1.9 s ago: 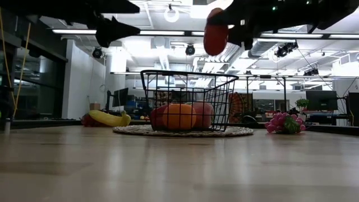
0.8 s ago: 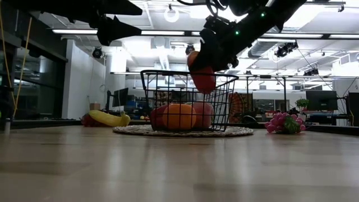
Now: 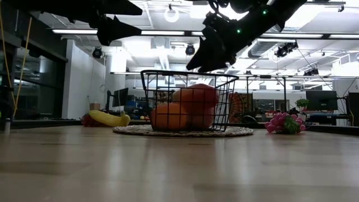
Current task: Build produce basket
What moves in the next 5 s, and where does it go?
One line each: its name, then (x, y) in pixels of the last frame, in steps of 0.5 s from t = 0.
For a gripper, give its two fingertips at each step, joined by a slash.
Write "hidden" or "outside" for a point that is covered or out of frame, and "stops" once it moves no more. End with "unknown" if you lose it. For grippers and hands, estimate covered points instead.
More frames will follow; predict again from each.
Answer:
robot's left gripper: (142, 33)/(142, 17) (142, 33)/(142, 17) (140, 37)/(140, 22) (139, 33)/(140, 17) (140, 33)/(139, 17) (129, 3)/outside (62, 40)/outside outside outside outside outside
robot's right gripper: (188, 68)/(199, 72) (186, 62)/(198, 68) (215, 37)/(218, 38) (242, 24)/(242, 24) (240, 28)/(241, 28) (240, 28)/(241, 28) (240, 28)/(241, 29) (241, 31)/(241, 32) stops

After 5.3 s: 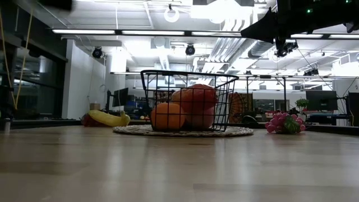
red and green chili pepper: hidden (105, 1) (157, 2) (152, 8) (146, 14) (147, 16) (165, 42) (164, 89) (162, 101) stops
robot's left gripper: outside outside outside (154, 9)/(154, 4) (153, 8)/(154, 3) (153, 10)/(154, 5) (166, 47)/(169, 46) (167, 77)/(173, 77) (166, 65)/(173, 63) (142, 13)/(142, 1) (124, 20)/(123, 10)
robot's right gripper: (241, 34)/(241, 34) (241, 37)/(241, 38) (241, 37)/(242, 38) (240, 25)/(240, 26) (241, 19)/(240, 20) stops

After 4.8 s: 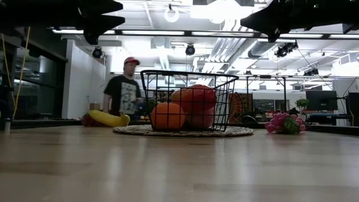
purple grapes with green leaf: (285, 123) (285, 123) (285, 123) (285, 123) (285, 123) (285, 124) (284, 124) (284, 124) (285, 124) (275, 110) (246, 72)
robot's right gripper: (240, 22)/(240, 23) (240, 22)/(240, 22) (240, 22)/(240, 22) (242, 49)/(248, 57) (269, 82)/(288, 86) (276, 112)/(299, 113) (271, 124)/(294, 124) (271, 127)/(292, 127) (275, 126)/(288, 126) (266, 111)/(277, 111) (236, 69)/(244, 70)

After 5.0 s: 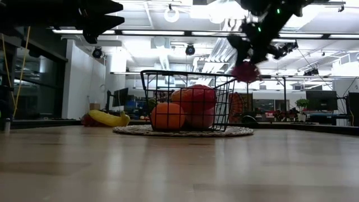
purple grapes with green leaf: (246, 72) (236, 121) (236, 121) (236, 121) (236, 121) (236, 121) (234, 117) (225, 98) (208, 49) (202, 27) (212, 28)
robot's left gripper: (124, 20)/(123, 10) (124, 20)/(123, 10) (124, 20)/(123, 10) (125, 19)/(123, 9) (125, 19)/(123, 9) (125, 19)/(123, 9) (125, 19)/(123, 9) (125, 19)/(123, 9) (125, 19)/(123, 9) (125, 19)/(123, 8) (124, 10)/outside
robot's right gripper: (236, 69)/(244, 70) (210, 42)/(215, 47) (249, 81)/(255, 82) (240, 100)/(244, 102) (236, 110)/(239, 111) (238, 111)/(238, 111) (234, 104)/(234, 104) (225, 61)/(225, 61) (214, 11)/(214, 11) outside outside

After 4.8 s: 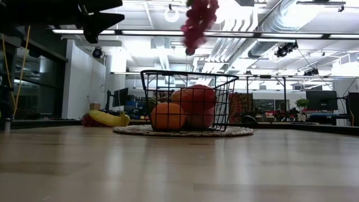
purple grapes with green leaf: (200, 21) (230, 38) (200, 29) (206, 35) (211, 41) (206, 33) (205, 10) (190, 59) (185, 90) (183, 99) (183, 99)
robot's left gripper: (124, 16)/(123, 5) (124, 10)/outside (124, 7)/outside outside (137, 3)/outside (137, 2)/outside (137, 3)/outside stops
robot's right gripper: outside outside outside outside outside outside outside (190, 20)/(190, 20) (190, 66)/(190, 66) (197, 72)/(199, 72) (217, 57)/(224, 57)

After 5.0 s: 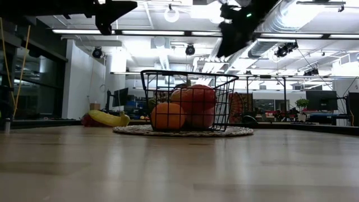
yellow banana: (110, 119) (110, 119) (110, 119) (110, 119) (110, 119) (109, 118) (109, 118) (110, 118) (111, 117) (115, 101) (119, 57)
robot's left gripper: (137, 5)/outside (137, 9)/outside (138, 30)/(137, 20) (116, 74)/(124, 72) (117, 108)/(125, 107) (116, 113)/(125, 112) (117, 112)/(125, 112) (118, 113)/(123, 112) (121, 111)/(121, 111) (120, 90)/(120, 90) (119, 47)/(119, 47)
robot's right gripper: (217, 57)/(224, 57) (231, 7)/(229, 22) outside/(227, 13) outside/(227, 14) outside/(227, 14) outside/(227, 14) outside/(227, 15) outside/(227, 14) (230, 1)/(227, 16) (230, 3)/(227, 17) (229, 4)/(227, 18)

